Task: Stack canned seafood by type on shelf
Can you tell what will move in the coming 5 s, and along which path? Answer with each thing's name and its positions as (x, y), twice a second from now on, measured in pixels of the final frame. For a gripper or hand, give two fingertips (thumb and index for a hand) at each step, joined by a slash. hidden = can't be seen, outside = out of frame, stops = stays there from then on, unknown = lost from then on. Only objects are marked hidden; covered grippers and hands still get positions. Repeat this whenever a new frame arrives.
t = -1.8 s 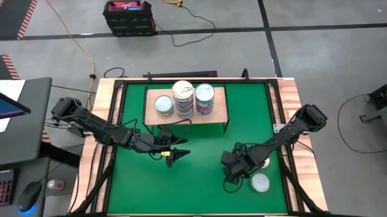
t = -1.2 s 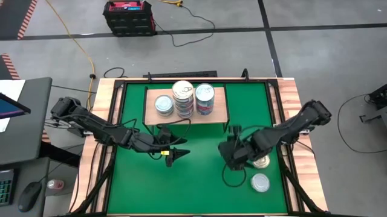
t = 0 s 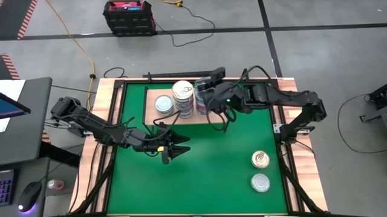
gold pull-tab can: (260, 160) (260, 160) (260, 160) (260, 160) (260, 160) (260, 160) (260, 160) (259, 160) (258, 158) (252, 146) (251, 146)
robot's left gripper: (191, 140)/(191, 148) (191, 140)/(191, 149) (191, 141)/(191, 150) (191, 141)/(191, 150) (191, 144)/(190, 153) (191, 142)/(190, 151) (190, 147)/(189, 156) (190, 148)/(189, 157) (190, 148)/(189, 158) (190, 148)/(189, 158) (189, 145)/(190, 154)
robot's right gripper: (206, 88)/(206, 80) (205, 96)/(204, 87) (208, 97)/(207, 85) (213, 97)/(211, 85) (228, 106)/(228, 93) (247, 160)/(246, 148) (261, 162)/(263, 152) (260, 155)/(260, 149) (259, 152)/(259, 152) (259, 143)/(259, 142) (251, 135)/(253, 131)

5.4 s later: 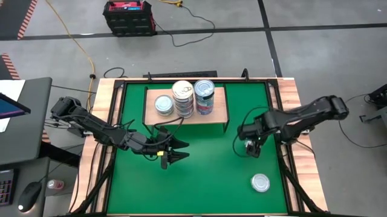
gold pull-tab can: (251, 146) hidden (232, 155) (224, 153) (212, 151) (202, 148) (188, 119) (175, 89) (179, 81) (182, 82) (183, 85)
robot's left gripper: (189, 146)/(189, 155) (190, 148)/(189, 158) (188, 150)/(188, 163) (200, 146)/(203, 160) (205, 144)/(207, 160) (204, 143)/(205, 152) (194, 127)/(196, 137) (172, 78)/(176, 87) (183, 81)/(182, 89) (184, 80)/(182, 87) (186, 85)/(183, 92)
robot's right gripper: (251, 151)/(256, 139) (255, 153)/(259, 141) (246, 163)/(246, 155) (219, 160)/(219, 150) (207, 159)/(206, 149) (203, 156)/(203, 144) (206, 129)/(208, 114) (209, 125)/(212, 112) (208, 124)/(213, 111) (205, 126)/(210, 113) (205, 126)/(210, 113)

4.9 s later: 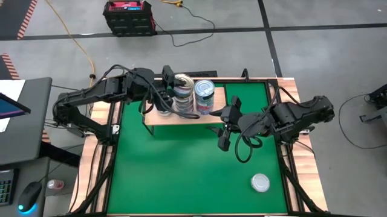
flat silver can with green label: (260, 183) (260, 183) (260, 183) (260, 183) (260, 183) (260, 183) (260, 183) (254, 172) (244, 168) stops
robot's left gripper: (185, 83)/(182, 90) (187, 85)/(183, 95) (181, 84)/(178, 96) (181, 89)/(180, 103) (195, 138)/(192, 153) (210, 165)/(209, 177) (211, 170)/(211, 179) (214, 170)/(214, 179) (209, 163)/(210, 172) (205, 155)/(208, 166) (206, 151)/(208, 166)
robot's right gripper: (205, 126)/(210, 113) (205, 126)/(210, 113) (205, 126)/(210, 113) (207, 130)/(211, 117) (239, 170)/(239, 159) (259, 180)/(258, 173) (258, 177)/(258, 172) (254, 168)/(254, 167) (249, 154)/(249, 153) (250, 167)/(251, 159) (250, 173)/(250, 161)

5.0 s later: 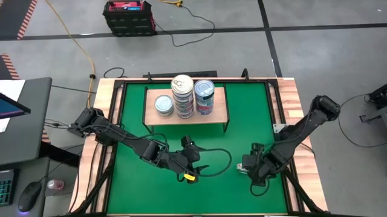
flat silver can with green label: (245, 168) (243, 168) (226, 166) (216, 157) (209, 150) (202, 144) (193, 136) (176, 117) (159, 98) (160, 99) (164, 104)
robot's left gripper: (206, 151)/(208, 166) (206, 152)/(208, 168) (209, 155)/(210, 171) (209, 150)/(210, 167) (209, 150)/(211, 158) (209, 145)/(210, 152) (182, 133)/(184, 140) (153, 108)/(155, 114) (149, 90)/(149, 96) (154, 92)/(153, 97) (158, 99)/(158, 105)
robot's right gripper: (250, 173)/(250, 161) (244, 175)/(244, 167) (229, 172)/(229, 165) (214, 161)/(214, 152) (211, 159)/(211, 151) (211, 159)/(211, 145) (224, 133)/(228, 116) (221, 142)/(226, 126) (219, 141)/(225, 126) stops

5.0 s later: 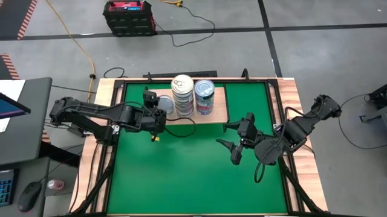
robot's left gripper: (158, 99)/(158, 105) (160, 101)/(160, 109) (158, 98)/(158, 108) (161, 98)/(160, 109) (163, 104)/(161, 115) (163, 103)/(161, 115) (165, 112)/(166, 124) (165, 133)/(164, 142) (163, 129)/(162, 135) (161, 128)/(161, 131) (156, 122)/(156, 123)
robot's right gripper: (217, 139)/(224, 125) (217, 139)/(223, 125) (217, 139)/(223, 125) (216, 139)/(223, 125) (216, 137)/(223, 123) (216, 136)/(223, 123) (217, 140)/(224, 127) (230, 141)/(234, 131) (241, 128)/(243, 120) (246, 123)/(247, 116) (259, 108)/(260, 101)

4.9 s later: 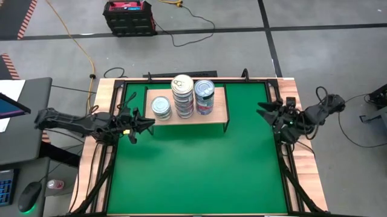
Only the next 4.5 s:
human hand: outside outside outside outside outside outside outside outside (8, 206)/(20, 192) (13, 202)/(30, 183)
robot's left gripper: (157, 122)/(157, 123) (153, 123)/(153, 123) (154, 125)/(154, 125) (153, 125)/(153, 125) (151, 127)/(151, 127) (152, 130)/(152, 130) (154, 133)/(154, 133) stops
robot's right gripper: (256, 111)/(257, 104) (266, 103)/(266, 97) (252, 115)/(251, 110) (255, 105)/(255, 101) (254, 106)/(254, 101) (249, 110)/(250, 105) (245, 114)/(248, 108) stops

